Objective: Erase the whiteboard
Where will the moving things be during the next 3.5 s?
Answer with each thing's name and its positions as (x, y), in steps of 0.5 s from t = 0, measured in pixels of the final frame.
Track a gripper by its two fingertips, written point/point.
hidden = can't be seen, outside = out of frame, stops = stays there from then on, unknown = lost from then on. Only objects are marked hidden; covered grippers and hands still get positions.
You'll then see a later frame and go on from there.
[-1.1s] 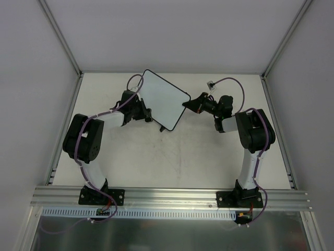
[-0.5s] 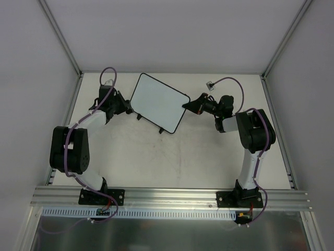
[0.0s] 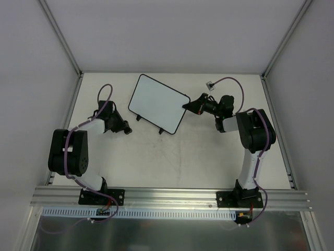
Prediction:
left gripper: (127, 125)/(123, 130) (130, 124)/(118, 134) (130, 125)/(116, 135) (129, 123)/(115, 134) (127, 123)/(114, 135) (128, 130)/(116, 142) (130, 134)/(123, 146) (130, 135)/(124, 146)
right gripper: (182, 106)/(184, 108) (182, 107)/(183, 108) (181, 108)/(184, 110) (189, 108)/(197, 115) (204, 107)/(200, 111) (211, 118)/(199, 125) (216, 135)/(202, 139) (213, 136)/(200, 141)

